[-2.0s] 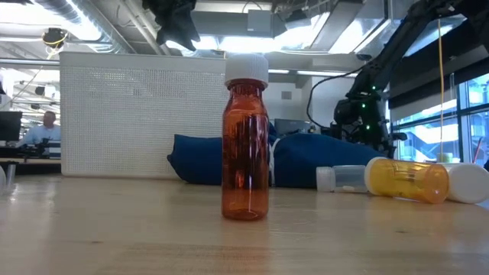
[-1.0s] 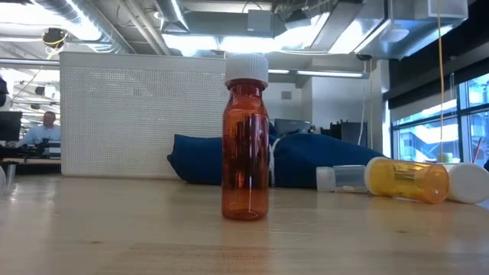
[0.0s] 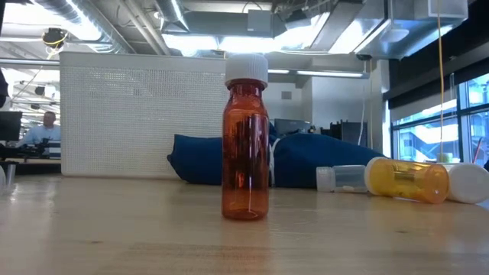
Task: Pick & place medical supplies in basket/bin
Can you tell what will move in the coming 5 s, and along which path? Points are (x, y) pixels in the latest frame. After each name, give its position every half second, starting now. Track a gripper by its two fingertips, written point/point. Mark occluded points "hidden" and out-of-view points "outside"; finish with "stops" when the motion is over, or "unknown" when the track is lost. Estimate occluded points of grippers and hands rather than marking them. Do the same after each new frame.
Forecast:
robot's left gripper: outside outside outside (175, 66)/(176, 65) (126, 102)/(126, 101) (129, 109)/(130, 106) (126, 115)/(127, 113) (116, 125)/(117, 123) (99, 142)/(98, 139) (98, 142)/(99, 138) (141, 108)/(143, 104)
robot's right gripper: outside outside outside outside outside outside outside outside outside/(295, 8) stops

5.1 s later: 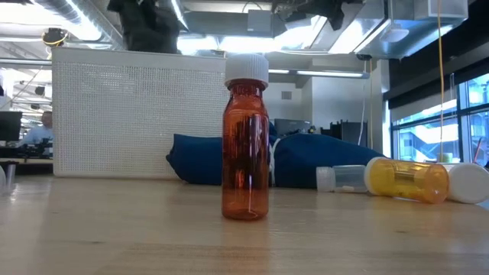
robot's left gripper: (150, 98)/(152, 93) (197, 37)/(198, 27) outside outside outside outside outside outside outside outside outside
robot's right gripper: outside/(297, 10) (307, 10)/(307, 29) (313, 19)/(313, 34) (322, 24)/(320, 37) (333, 24)/(327, 38) (337, 19)/(328, 37) outside/(329, 31) (330, 82)/(318, 96) (328, 117)/(314, 126) (328, 158)/(313, 160) (338, 179)/(327, 178)

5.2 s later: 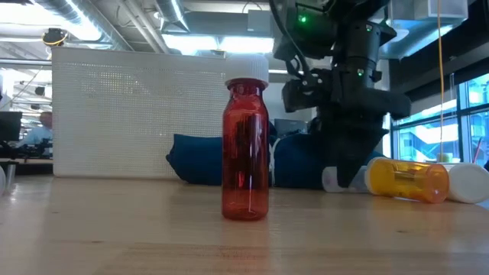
clear vial with white cap: (349, 180) (346, 170) (328, 101) hidden hidden hidden hidden hidden hidden hidden hidden
robot's right gripper: (341, 184)/(330, 182) (340, 186)/(332, 184) (308, 90)/(302, 97) outside outside outside outside outside outside outside outside

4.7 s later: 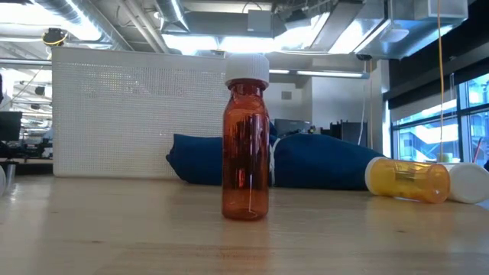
robot's left gripper: outside outside (210, 71)/(218, 67) (209, 111)/(218, 108) (217, 150)/(226, 149) (218, 154)/(228, 153) (219, 136)/(230, 132) (246, 21)/(249, 9) outside outside (292, 29)/(269, 2)
robot's right gripper: outside outside outside outside outside outside outside outside/(337, 0) outside/(329, 26) stops

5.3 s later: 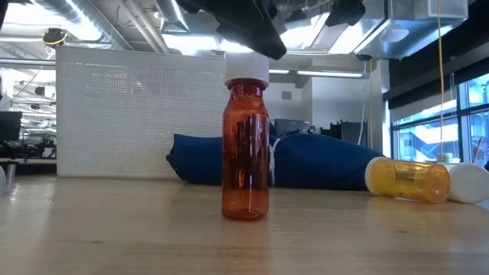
amber bottle with white cap: (245, 137) (245, 137) (245, 137) (245, 137) (266, 77) hidden (208, 78) hidden hidden hidden hidden
robot's left gripper: (280, 60)/(258, 36) (265, 74)/(240, 53) (266, 72)/(239, 49) (267, 90)/(244, 72) (277, 39)/(267, 22) outside (206, 25)/(213, 22) (214, 74)/(221, 72) (219, 94)/(226, 92) (209, 125)/(216, 123) (202, 136)/(211, 134)
robot's right gripper: outside/(327, 25) outside/(328, 25) outside/(328, 25) outside/(328, 25) outside/(329, 26) outside/(329, 26) outside/(330, 27) (361, 10)/(343, 37) (365, 13)/(346, 39) (362, 11)/(343, 37) (354, 5)/(336, 32)

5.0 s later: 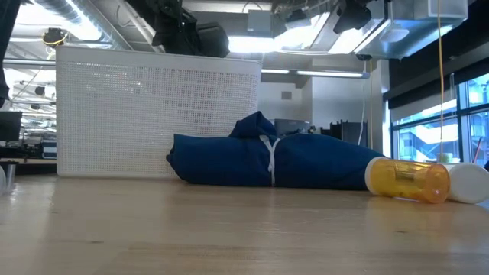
robot's left gripper: (202, 136)/(211, 134) (207, 114)/(217, 110) (218, 22)/(221, 5) outside outside outside outside outside outside outside outside
robot's right gripper: (354, 5)/(336, 32) (351, 4)/(334, 31) (347, 6)/(342, 39) (371, 70)/(373, 96) (397, 137)/(397, 149) (400, 176)/(396, 180) (393, 180)/(388, 183) (358, 117)/(348, 130) outside outside outside

